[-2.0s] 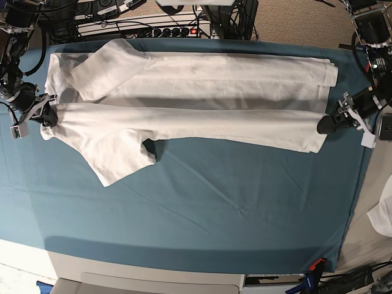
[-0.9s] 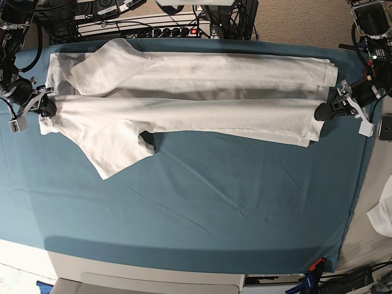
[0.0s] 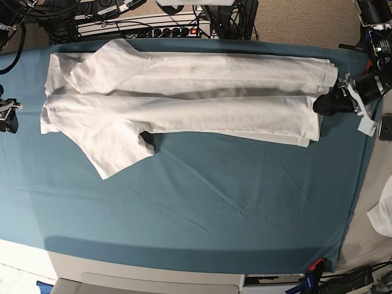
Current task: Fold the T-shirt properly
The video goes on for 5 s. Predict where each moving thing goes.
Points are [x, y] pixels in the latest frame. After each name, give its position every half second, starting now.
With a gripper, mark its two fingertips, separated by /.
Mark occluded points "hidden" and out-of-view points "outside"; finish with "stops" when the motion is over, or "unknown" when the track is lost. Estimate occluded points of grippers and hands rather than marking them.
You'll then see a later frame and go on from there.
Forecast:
white T-shirt: [179, 99] [179, 99] [179, 99] [179, 99] [179, 99] [180, 99] [181, 98] [185, 95] stops
robot's left gripper: [323, 115]/[319, 113] [321, 137]/[316, 133] [320, 135]/[314, 131] [320, 135]/[314, 131] [320, 135]/[314, 131] [324, 140]/[318, 136] [324, 140]/[318, 136] [322, 139]/[316, 136] stops
robot's right gripper: [20, 125]/[10, 125] [18, 156]/[9, 155] [77, 174]/[66, 175] [99, 162]/[90, 160] [105, 158]/[96, 157] [104, 158]/[103, 158] [106, 150]/[105, 151] [119, 113]/[118, 114] [135, 88]/[134, 89] [140, 72]/[140, 72] [141, 66]/[140, 66]

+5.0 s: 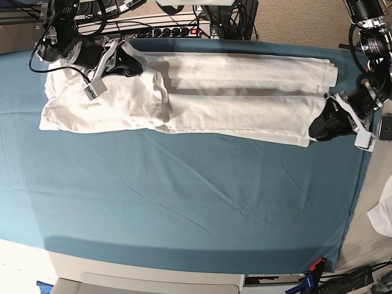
white T-shirt: [186, 94] [186, 94] [186, 94] [186, 94] [186, 94] [184, 93] [164, 94] [139, 92] [133, 91] stops
robot's left gripper: [320, 140]/[314, 137] [321, 140]/[315, 137] [351, 115]/[341, 114] [343, 112]/[337, 115] [318, 108]/[312, 109] [311, 106]/[310, 106] [270, 114]/[269, 112] [171, 93]/[170, 91] [143, 90]/[141, 86] [165, 116]/[164, 114] [208, 106]/[207, 105]
robot's right gripper: [140, 65]/[140, 66] [146, 66]/[137, 73] [118, 113]/[105, 119] [134, 109]/[122, 116] [133, 109]/[121, 116] [125, 112]/[112, 118] [88, 117]/[74, 119] [51, 114]/[37, 112] [41, 112]/[28, 109] [42, 112]/[28, 109] [45, 115]/[31, 112]

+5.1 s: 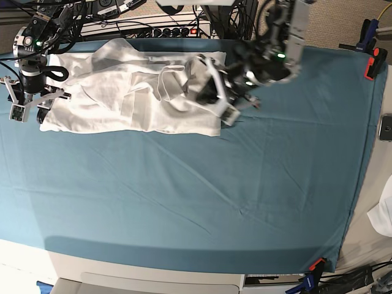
white T-shirt: [134, 91] [134, 90] [134, 90] [135, 90] [136, 88] [137, 88] [137, 88] [137, 88] [138, 88] [148, 88] [162, 88]
robot's left gripper: [202, 103]/[201, 103] [142, 63]/[141, 62] [139, 82]/[139, 81] [161, 74]/[161, 74] [134, 41]/[134, 40] [201, 121]/[200, 120] [233, 122]/[232, 122] [233, 122]/[232, 122] [233, 122]/[232, 122] [253, 129]/[252, 129] [276, 130]/[275, 129]
robot's right gripper: [45, 115]/[32, 112] [45, 116]/[32, 113] [44, 117]/[31, 114] [45, 118]/[32, 115] [43, 117]/[25, 116] [38, 109]/[26, 104] [50, 92]/[47, 86] [64, 95]/[61, 90] [66, 96]/[66, 96] [74, 104]/[73, 104] [115, 87]/[114, 87]

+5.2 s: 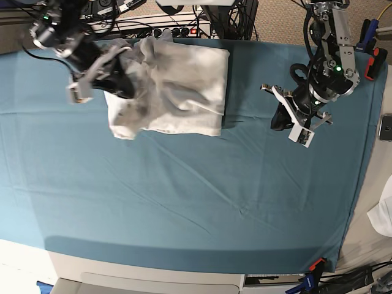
white T-shirt: [167, 88] [173, 90] stops
robot's left gripper: [276, 130]/[275, 129] [281, 130]/[280, 129] [281, 130]/[280, 129] [281, 131]/[279, 131] [283, 129]/[277, 127] [283, 129]/[277, 127] [283, 129]/[277, 127] [283, 130]/[277, 127] [283, 130]/[277, 128] [290, 127]/[284, 125] [282, 98]/[267, 94]
robot's right gripper: [131, 88]/[129, 89] [179, 89]/[178, 90] [189, 87]/[187, 88] [196, 87]/[195, 89] [214, 79]/[206, 87] [181, 98]/[173, 104] [118, 108]/[118, 108] [188, 79]/[188, 80] [224, 67]/[224, 67] [143, 135]/[143, 135] [107, 143]/[96, 144]

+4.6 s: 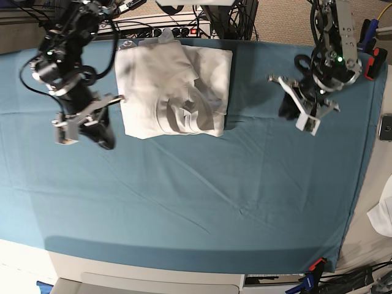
white T-shirt: [173, 89] [173, 89] [173, 89] [173, 88] [178, 87] [188, 84] [197, 89] [206, 94] [213, 98] stops
robot's left gripper: [288, 121]/[283, 119] [279, 94]/[263, 90] [254, 80]/[241, 76] [223, 67]/[213, 62] [229, 91]/[226, 90] [231, 127]/[228, 126] [222, 146]/[219, 145] [238, 162]/[226, 157] [296, 176]/[284, 173] [350, 136]/[343, 135] [328, 51]/[322, 49]
robot's right gripper: [121, 140]/[120, 140] [114, 144]/[104, 145] [145, 137]/[136, 139] [152, 133]/[143, 136] [150, 125]/[150, 126] [155, 86]/[155, 86] [182, 70]/[182, 70] [175, 78]/[164, 83] [122, 88]/[111, 89] [104, 61]/[94, 62] [106, 14]/[95, 16]

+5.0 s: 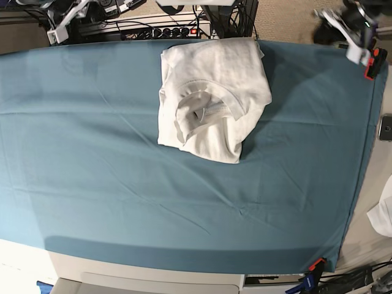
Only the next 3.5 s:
robot's left gripper: [328, 51]/[322, 49] [289, 14]/[283, 12] outside outside outside [247, 7]/[246, 7] [275, 32]/[274, 32] [265, 15]/[265, 15]
robot's right gripper: [106, 14]/[95, 16] outside outside outside [142, 20]/[133, 16] [141, 22]/[131, 18] [141, 20]/[131, 17] [128, 17]/[127, 17]

